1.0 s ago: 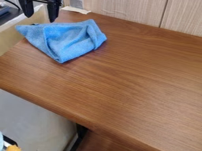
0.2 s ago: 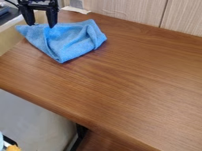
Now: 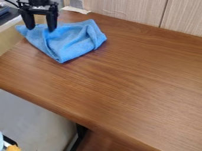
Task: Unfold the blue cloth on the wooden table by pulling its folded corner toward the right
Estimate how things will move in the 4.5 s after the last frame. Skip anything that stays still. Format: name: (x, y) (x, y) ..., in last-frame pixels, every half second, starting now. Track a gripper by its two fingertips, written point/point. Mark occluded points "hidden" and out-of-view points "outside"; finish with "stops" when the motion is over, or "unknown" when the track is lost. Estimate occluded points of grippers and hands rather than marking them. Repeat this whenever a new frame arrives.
blue cloth: (64, 39) (64, 39) (64, 39) (64, 39) (64, 39) (68, 41) (74, 44) (76, 46) stops
black robot gripper: (31, 30)/(51, 32) (39, 34)/(46, 35) (40, 36)/(45, 38) (54, 29)/(58, 30) (76, 26)/(80, 28) (88, 43)/(93, 46) (93, 67)/(98, 71) (89, 74)/(94, 78) (85, 72)/(97, 82) (80, 66)/(98, 81)

